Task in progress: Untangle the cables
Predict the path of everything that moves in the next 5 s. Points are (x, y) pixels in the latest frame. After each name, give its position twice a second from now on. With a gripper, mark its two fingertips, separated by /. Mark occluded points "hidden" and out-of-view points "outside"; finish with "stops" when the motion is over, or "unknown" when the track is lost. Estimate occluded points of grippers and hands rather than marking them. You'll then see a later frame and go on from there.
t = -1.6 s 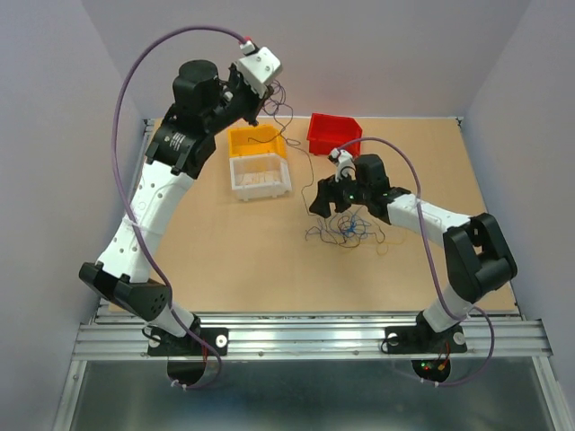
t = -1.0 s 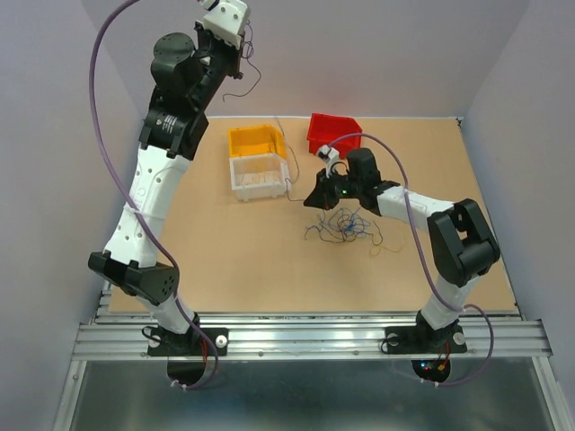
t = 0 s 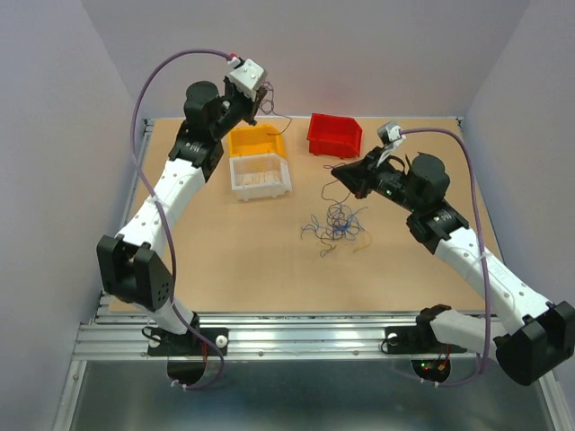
thin dark purple cable: (273, 108) hidden hidden hidden (262, 147) stops
thin dark purple cable: (335, 207) (334, 206) (334, 205) (333, 204) (331, 203) (325, 202) (326, 198) (325, 198) (324, 198) (324, 194) (309, 166)
thin yellow cable: (354, 238) (355, 238) (355, 237) (356, 237) (356, 237) (356, 237) (356, 237) (356, 237) (356, 237) (352, 231) (326, 189)
robot's left gripper: (265, 89)/(265, 89) (258, 103)/(258, 103) (253, 141)/(253, 141) (251, 139)/(257, 144) (260, 144)/(269, 155) (306, 195)/(310, 211) (312, 192)/(319, 220) (320, 196)/(326, 224) (326, 199)/(329, 213) (328, 209)/(328, 209) (310, 166)/(310, 166)
robot's right gripper: (331, 169)/(331, 169) (332, 169)/(332, 169) (330, 169)/(330, 169) (328, 169)/(328, 169) (323, 164)/(323, 164) (320, 155)/(320, 155) (319, 152)/(319, 152) (319, 151)/(319, 151) (319, 148)/(319, 148) (324, 152)/(324, 152) (329, 158)/(341, 155)

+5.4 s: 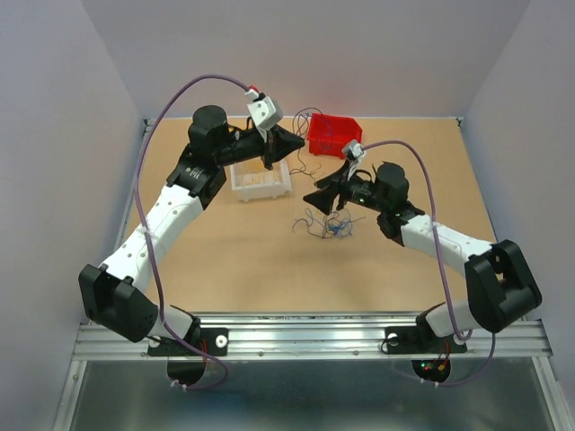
yellow plastic bin: (256, 144) (256, 144) (256, 144) (256, 144) (256, 144) (256, 144) (256, 144) (249, 157) (245, 164) stops
white plastic bin: (260, 176) (260, 176) (260, 176) (260, 176) (260, 176) (260, 176) (260, 176) (255, 191) (253, 198) stops
thin dark purple cable: hidden (262, 147) (262, 147) (262, 147) (262, 147) (262, 147) (262, 147) hidden (252, 167) stops
thin dark purple cable: (306, 136) (278, 80) (250, 69) (256, 94) (261, 133) (258, 135) (256, 145) hidden (249, 165) stops
thin yellow cable: (319, 180) (315, 165) (342, 154) (346, 160) (348, 165) (348, 165) (348, 165) (344, 171) (338, 172) (331, 171) (289, 180)
robot's left gripper: (304, 141)/(304, 141) (264, 71)/(264, 71) (246, 65)/(246, 65) (255, 93)/(255, 93) (256, 126)/(256, 126) (249, 124)/(249, 124) (248, 142)/(248, 142) (243, 170)/(243, 170) (241, 151)/(241, 160) (234, 141)/(237, 157) (238, 152)/(253, 173)
robot's right gripper: (303, 196)/(313, 184) (314, 192)/(314, 192) (350, 183)/(350, 183) (352, 183)/(352, 183) (351, 183)/(351, 183) (350, 184)/(350, 184) (350, 184)/(350, 184) (345, 188)/(345, 188) (341, 188)/(341, 188) (334, 187)/(334, 187) (290, 185)/(290, 185)

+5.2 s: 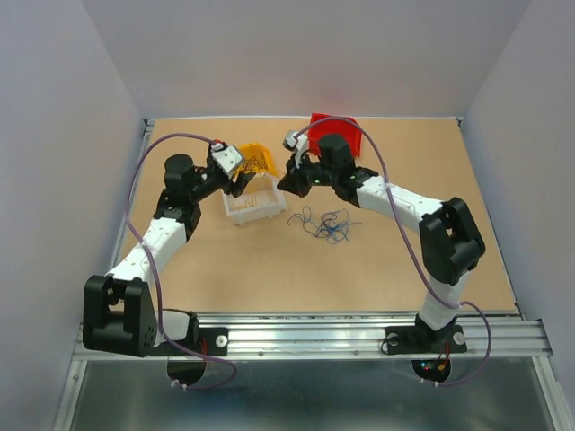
thin yellow cable: (274, 184) (257, 194) (252, 198) (254, 198) (255, 198) (251, 199) (249, 202) stops
thin blue cable: (335, 228) (335, 228) (335, 228) (335, 228) (335, 228) (335, 228) (335, 228) (335, 228) (335, 228) (335, 229) (326, 221)
robot's left gripper: (239, 153)/(255, 172) (237, 168)/(246, 175) (232, 169)/(240, 174) (228, 163)/(235, 169) (236, 175)/(236, 175) (236, 191)/(236, 191) (234, 191)/(234, 191) (233, 191)/(233, 191) (223, 183)/(232, 191) (199, 170)/(224, 186) (183, 169)/(213, 182)
robot's right gripper: (276, 187)/(276, 187) (259, 197)/(259, 197) (248, 202)/(248, 202) (261, 199)/(261, 199) (267, 199)/(267, 199) (249, 196)/(249, 196) (246, 206)/(246, 206) (246, 199)/(254, 189) (281, 203)/(300, 190) (307, 222)/(320, 212) (313, 225)/(313, 225)

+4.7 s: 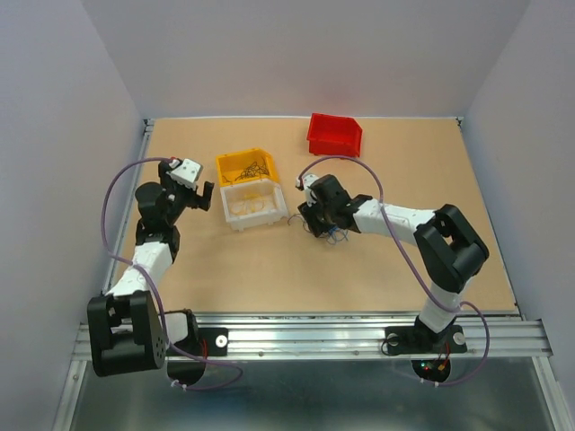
thin dark purple cable: (318, 225) (315, 207) (312, 197) (309, 190) (304, 182) (294, 182) (285, 191) (279, 195) (267, 182) (263, 166) (268, 171)
thin blue cable: (332, 229) (320, 218) (316, 210) (315, 204) (320, 194) (311, 192) (287, 209) (279, 216) (281, 208) (319, 178) (344, 171)
thin blue cable: (335, 230) (320, 215) (316, 205) (315, 196) (346, 182) (374, 183) (327, 213) (311, 231) (309, 226) (335, 202) (354, 201)
robot's left gripper: (185, 169)/(213, 183) (189, 168)/(218, 183) (249, 166)/(269, 196) (284, 156)/(303, 179) (290, 166)/(290, 166) (272, 161)/(272, 161) (283, 172)/(283, 172) (278, 171)/(278, 171) (251, 158)/(251, 158) (225, 148)/(225, 148) (226, 148)/(226, 148)
robot's right gripper: (311, 228)/(320, 221) (312, 208)/(312, 208) (307, 183)/(307, 183) (296, 165)/(296, 165) (352, 173)/(352, 173) (410, 180)/(410, 180) (317, 204)/(339, 193) (283, 218)/(295, 200) (287, 216)/(287, 216) (345, 180)/(345, 180) (416, 172)/(416, 172)

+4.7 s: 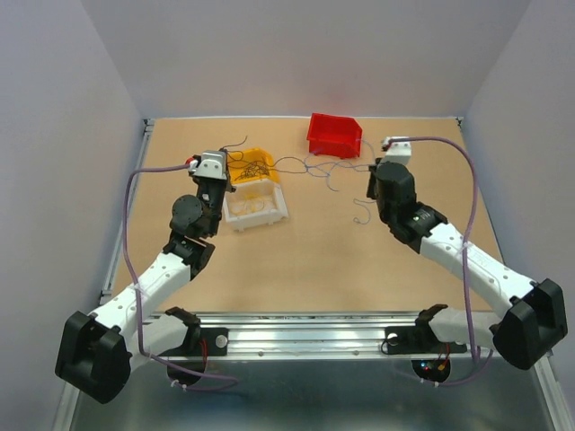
thin dark purple cable: (263, 163) (271, 176) (279, 190) (282, 197) (272, 184) (262, 170) (256, 165) (255, 169) hidden hidden hidden
thin blue cable: (341, 164) (346, 176) (350, 187) (353, 195) stops
thin blue cable: (354, 190) (355, 208) (355, 225) (356, 237) stops
robot's left gripper: (222, 148)/(222, 148) (245, 154)/(245, 154) (272, 172)/(272, 172) (273, 174)/(273, 174) (253, 139)/(253, 139) (236, 146)/(236, 146) (245, 160)/(245, 160) (240, 175)/(242, 177) (230, 140)/(241, 150) (255, 163)/(266, 176) (253, 155)/(266, 168)
robot's right gripper: (380, 173)/(380, 173) (370, 178)/(380, 177) (323, 206)/(336, 188) (304, 215)/(312, 196) (306, 201)/(319, 183) (310, 193)/(325, 174) (310, 194)/(324, 175) (310, 193)/(324, 175) (318, 185)/(339, 174) (335, 136)/(360, 131) (325, 140)/(346, 136)

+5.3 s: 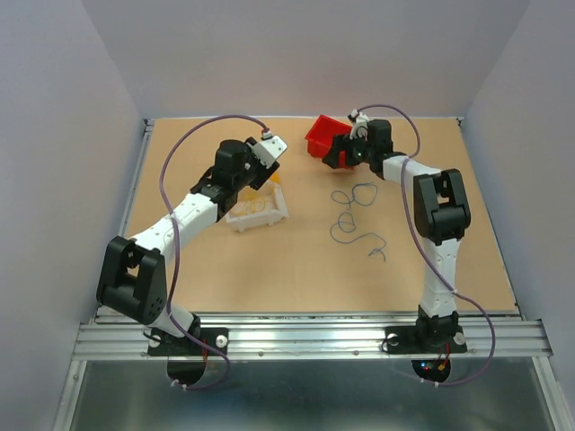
red plastic bin: (332, 141) (335, 157) (334, 166) stops
thin blue cable: (353, 195) (353, 195) (353, 197) (353, 197) (362, 195) (367, 184) (352, 174) (339, 169) (336, 171) stops
robot's right gripper: (323, 161)/(340, 156) (328, 179)/(336, 176) (325, 185)/(342, 178) (364, 189)/(382, 192) (375, 191)/(375, 191) (389, 166)/(389, 166) (372, 161)/(372, 161) (356, 155)/(356, 155) (342, 151)/(342, 151) (333, 155)/(349, 152) (334, 198)/(359, 190)

